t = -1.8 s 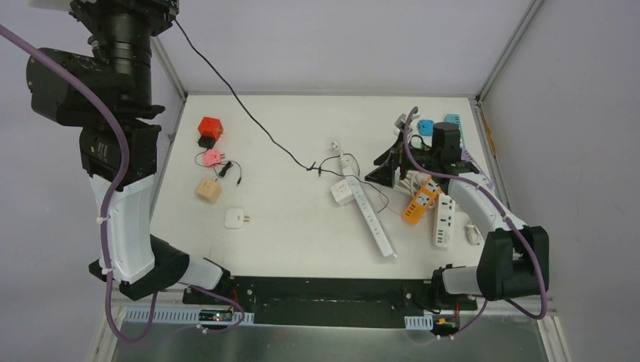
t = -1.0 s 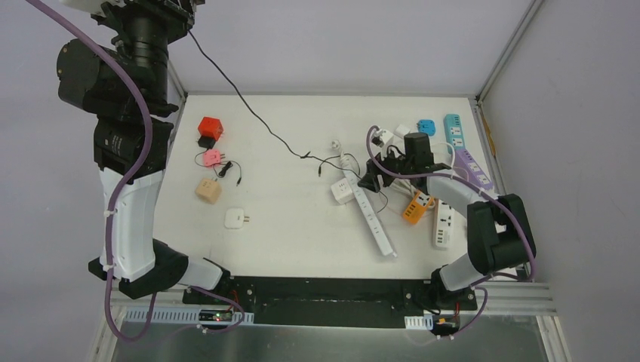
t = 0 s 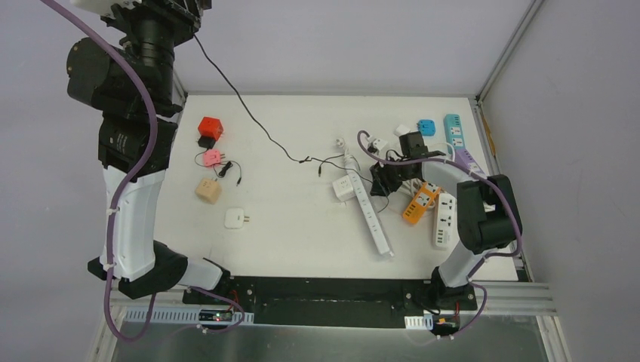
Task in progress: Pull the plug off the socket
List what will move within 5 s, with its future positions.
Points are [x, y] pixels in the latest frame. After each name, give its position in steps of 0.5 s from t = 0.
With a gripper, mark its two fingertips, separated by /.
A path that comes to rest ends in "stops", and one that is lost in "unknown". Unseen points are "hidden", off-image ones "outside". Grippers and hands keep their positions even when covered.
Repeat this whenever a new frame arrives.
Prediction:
black power adapter with cable: [201, 2] [223, 57] [243, 122] [231, 127] [225, 137] [215, 159] [218, 173] stops
robot's left gripper: outside [214, 61]/[222, 59] [231, 114]/[237, 112] [215, 119]/[222, 116] [218, 130]/[224, 126] [204, 153]/[208, 148] [207, 170]/[210, 165] [192, 163]/[202, 143] [246, 152]/[260, 142] [314, 177]/[328, 186] [321, 177]/[335, 195]
robot's right gripper: [371, 193]/[376, 187] [387, 171]/[387, 171] [392, 110]/[392, 110] [332, 50]/[332, 50] [282, 23]/[282, 23] [262, 93]/[262, 93] [254, 157]/[257, 151] [278, 163]/[287, 141] [347, 190]/[358, 167] [359, 197]/[375, 179] [354, 206]/[370, 186]

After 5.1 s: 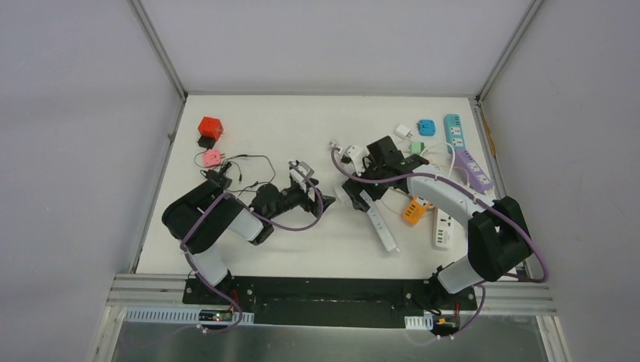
white power strip with colored sockets: [369, 205] [371, 205] [377, 204] [380, 205] [381, 208] stops
robot's left gripper: [321, 176]/[335, 195] [331, 185]/[342, 208] [329, 183]/[340, 205] [326, 179]/[340, 200] [324, 162]/[344, 172] [328, 177]/[347, 185] [334, 181]/[353, 191] [342, 180]/[359, 191] [345, 182]/[357, 192] stops
robot's right gripper: [355, 207]/[371, 187] [358, 212]/[373, 196] [368, 200]/[374, 194] [370, 200]/[376, 196] [369, 202]/[375, 198] stops

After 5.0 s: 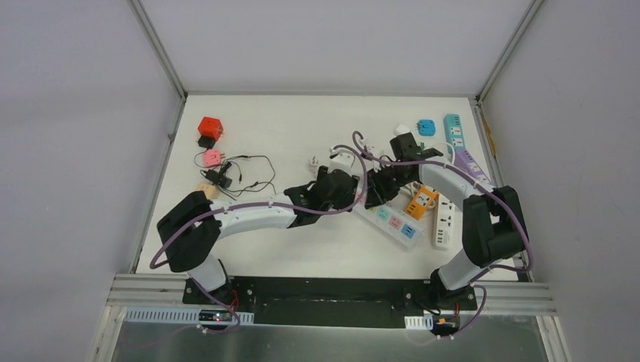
white power strip with colored sockets: [378, 211] [379, 207] [378, 206] [375, 205] [374, 206] [377, 205] [379, 205] [379, 204] [378, 201] [364, 193] [354, 185]
robot's left gripper: [341, 187]/[354, 195] [341, 188]/[354, 196] [341, 184]/[355, 192] [339, 188]/[353, 195] [338, 188]/[352, 194] [345, 189]/[359, 196] [346, 188]/[361, 195] [341, 191]/[354, 199] [333, 196]/[345, 203] [325, 196]/[337, 203] [322, 195]/[334, 202]
robot's right gripper: [367, 206]/[371, 202] [364, 205]/[368, 201] [366, 202]/[371, 199] [363, 202]/[368, 199] [365, 202]/[369, 199] [365, 201]/[369, 198] [367, 199]/[372, 196] [367, 199]/[372, 196] [367, 196]/[372, 194] [357, 184]/[362, 185] [345, 171]/[353, 179]

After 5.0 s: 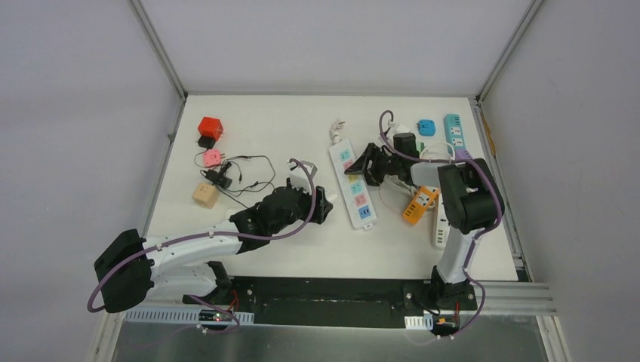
white cube plug: [326, 202] [323, 200] [305, 192] hidden hidden hidden hidden hidden [247, 201] stops
robot's left gripper: [322, 195]/[334, 202] [320, 195]/[332, 202] [305, 189]/[318, 193] [270, 178]/[282, 176] [251, 187]/[264, 182] [233, 194]/[253, 181] [237, 187]/[260, 175] [265, 186]/[287, 181] [283, 179]/[301, 182] [264, 164]/[287, 176] [259, 165]/[282, 178]
robot's right gripper: [345, 171]/[353, 179] [362, 171]/[381, 166] [388, 172]/[406, 159] [390, 175]/[407, 163] [390, 175]/[408, 162] [392, 174]/[410, 162] [396, 173]/[414, 161] [406, 177]/[425, 164] [420, 163]/[444, 147] [434, 150]/[461, 137] [445, 135]/[468, 132]

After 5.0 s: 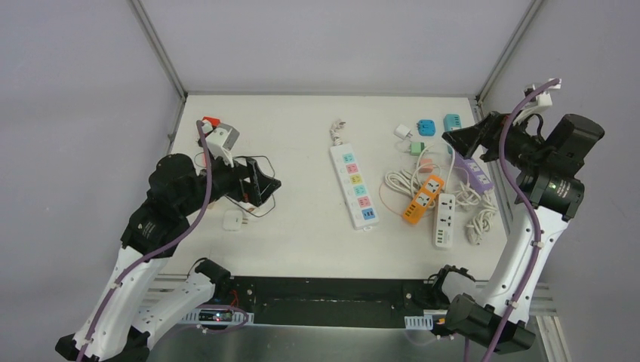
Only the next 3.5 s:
robot's left gripper: [260, 164]/[282, 178] [262, 166]/[284, 180] [263, 169]/[285, 183] [261, 168]/[284, 181] [262, 170]/[285, 179] [264, 174]/[284, 177] [264, 174]/[284, 173] [257, 161]/[283, 157]
robot's right gripper: [445, 133]/[468, 131] [470, 122]/[488, 129] [485, 119]/[500, 130] [483, 121]/[499, 132] [476, 134]/[496, 144] [472, 146]/[494, 155] [470, 149]/[492, 158] [461, 148]/[483, 154]

